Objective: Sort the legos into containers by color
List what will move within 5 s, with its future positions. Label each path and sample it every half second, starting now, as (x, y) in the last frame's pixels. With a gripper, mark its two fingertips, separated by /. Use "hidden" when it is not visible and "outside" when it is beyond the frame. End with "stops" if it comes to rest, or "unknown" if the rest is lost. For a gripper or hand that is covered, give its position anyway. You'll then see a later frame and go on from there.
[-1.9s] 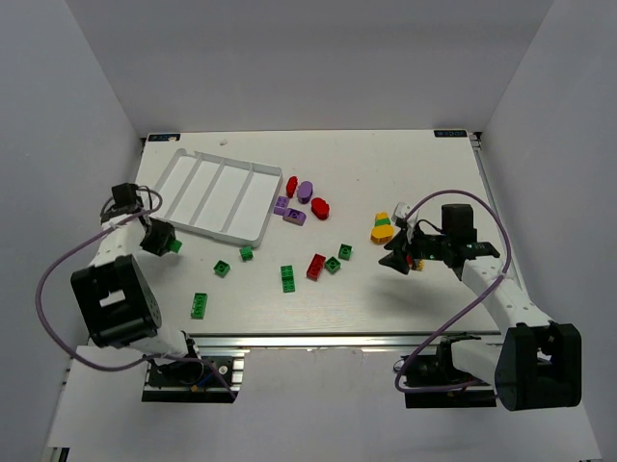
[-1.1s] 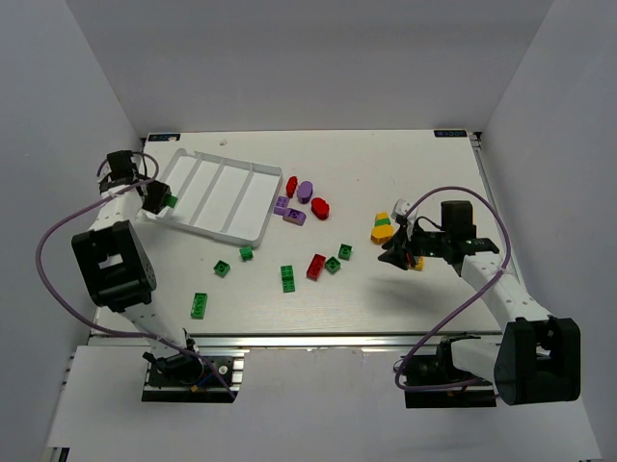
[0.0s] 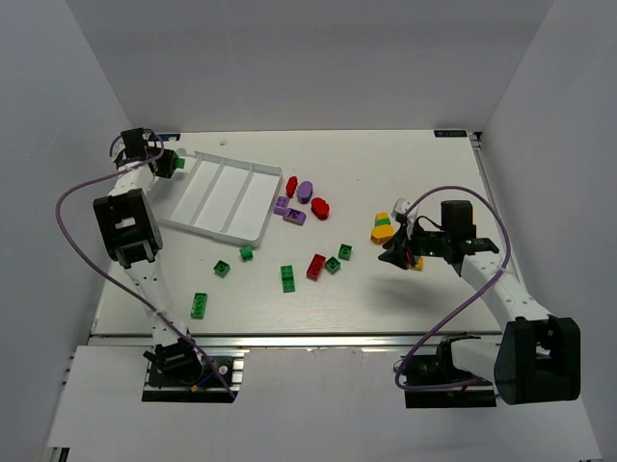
square green brick: (222, 269) (222, 269) (222, 269) (222, 269) (222, 269) (222, 269) (224, 270) (227, 270) (216, 251) (193, 213) (171, 176)
robot's left gripper: (174, 167)/(175, 157) (175, 176)/(178, 158) (179, 194)/(186, 181) (211, 265)/(228, 245) (211, 288)/(227, 270) (214, 281)/(229, 264) (216, 273)/(228, 259) (218, 274)/(231, 260) (222, 272)/(231, 264) (207, 229)/(215, 219) (178, 198)/(181, 188)
robot's right gripper: (378, 256)/(383, 246) (379, 256)/(383, 246) (373, 268)/(377, 251) (362, 262)/(374, 239) (361, 254)/(378, 235) (360, 253)/(377, 234) (360, 253)/(377, 234) (360, 251)/(376, 233) (360, 251)/(376, 233) (357, 261)/(365, 237) (358, 258)/(360, 250)

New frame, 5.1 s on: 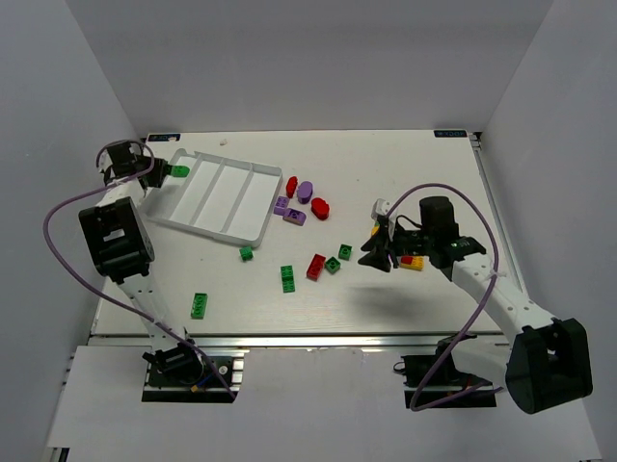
square green brick: (167, 169) (176, 176) stops
robot's left gripper: (164, 173)/(166, 162) (169, 182)/(171, 167) (172, 185)/(173, 176) (194, 227)/(205, 209) (203, 254)/(214, 236) (202, 252)/(213, 233) (204, 258)/(214, 239) (205, 259)/(214, 240) (205, 260)/(215, 241) (206, 261)/(215, 241) (211, 257)/(221, 238)
robot's right gripper: (358, 260)/(361, 248) (355, 250)/(359, 234) (361, 237)/(374, 222) (370, 230)/(395, 219) (371, 230)/(396, 222) (365, 232)/(390, 224) (370, 239)/(396, 232) (363, 237)/(389, 235) (362, 236)/(388, 237) (365, 232)/(391, 235) (368, 233)/(389, 235)

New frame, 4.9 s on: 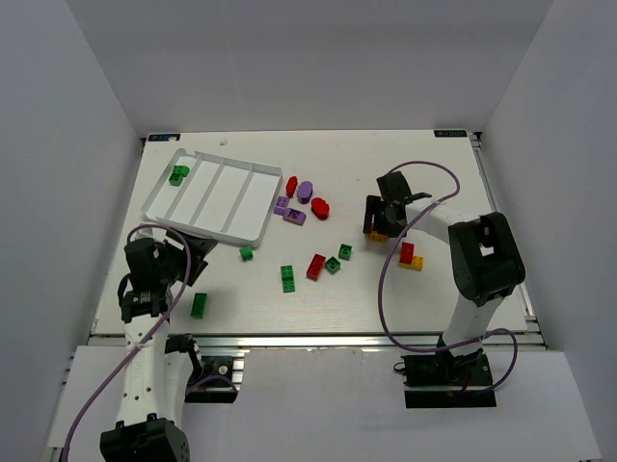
rounded yellow brick: (379, 232) (373, 230) (360, 242) (345, 259) (341, 260) (339, 260) (336, 259) (324, 250) (301, 234) (277, 220) (258, 210)
green and yellow brick piece: hidden (365, 218) (351, 232) (330, 252) (326, 254) (324, 254) (307, 243) (275, 228) (244, 222) (229, 226) (221, 228)
robot's left gripper: (206, 261)/(215, 241) (239, 250)/(249, 235) (281, 248)/(292, 238) (300, 239)/(311, 233) (316, 248)/(329, 244) (319, 248)/(333, 245) (326, 250)/(332, 248) (318, 246)/(325, 244) (278, 227)/(285, 224) (200, 209)/(210, 202) (191, 228)/(200, 219)
robot's right gripper: (368, 233)/(389, 235) (367, 240)/(387, 237) (357, 251)/(362, 230) (351, 271)/(346, 245) (341, 273)/(335, 247) (337, 273)/(331, 247) (335, 272)/(330, 246) (333, 269)/(327, 243) (330, 268)/(325, 243) (259, 211)/(267, 192) (252, 211)/(264, 196)

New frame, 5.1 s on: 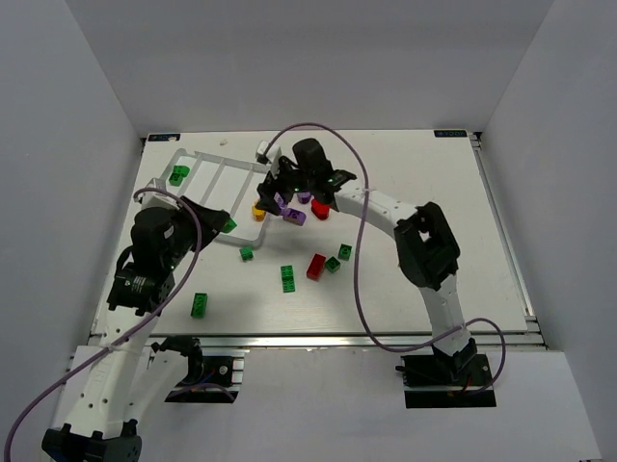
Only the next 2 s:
green and yellow brick piece: (227, 224) (257, 214) (261, 207) stops
robot's left gripper: (219, 220)/(227, 213) (255, 208)/(260, 206) (260, 200)/(263, 200) stops
robot's right gripper: (257, 205)/(268, 182) (302, 212)/(300, 202) (289, 219)/(285, 213) (273, 212)/(274, 207) (263, 212)/(264, 209)

